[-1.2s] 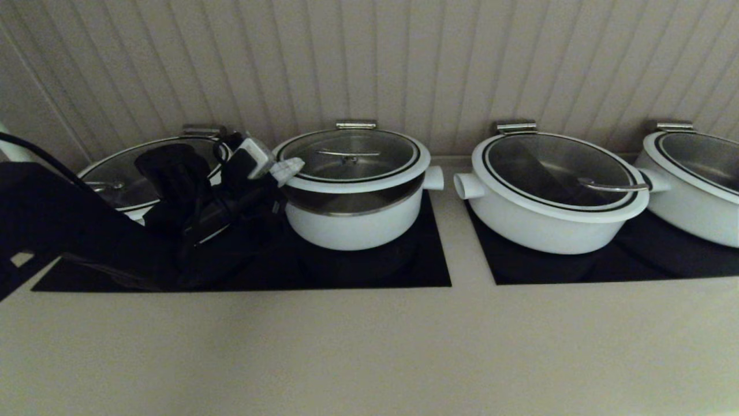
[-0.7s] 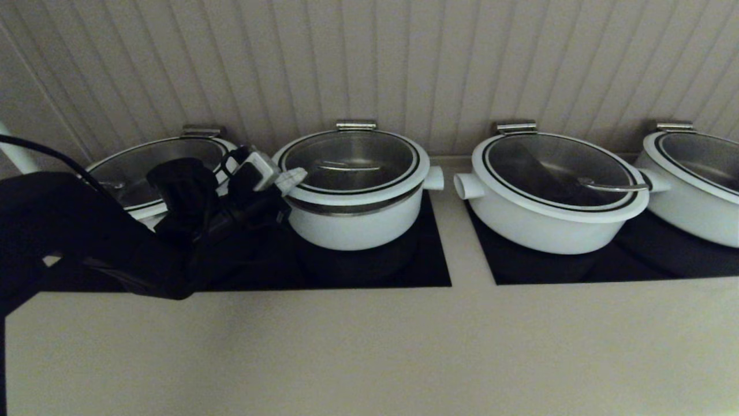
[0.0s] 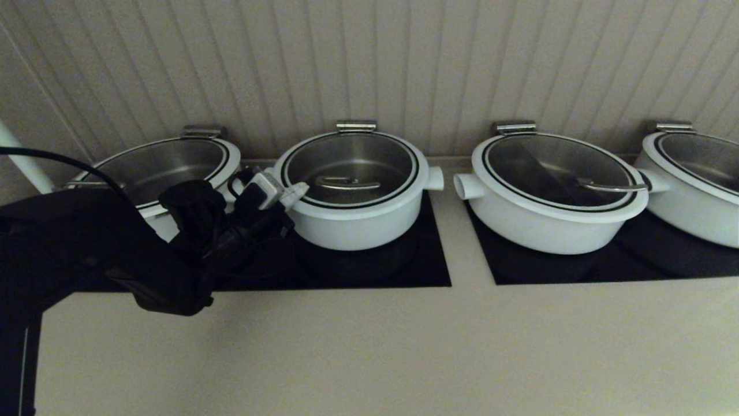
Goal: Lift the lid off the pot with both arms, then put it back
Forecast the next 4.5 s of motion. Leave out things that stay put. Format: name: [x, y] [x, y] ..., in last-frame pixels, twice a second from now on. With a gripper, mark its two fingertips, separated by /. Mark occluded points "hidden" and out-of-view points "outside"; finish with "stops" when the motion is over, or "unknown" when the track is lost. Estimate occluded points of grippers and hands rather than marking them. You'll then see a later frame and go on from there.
robot's left gripper: [308, 188]/[309, 189] [308, 193]/[309, 195] [295, 200]/[296, 201] [273, 192]/[275, 193] [229, 168]/[231, 170] [135, 263]/[138, 264] [68, 392]/[72, 392] outside outside outside

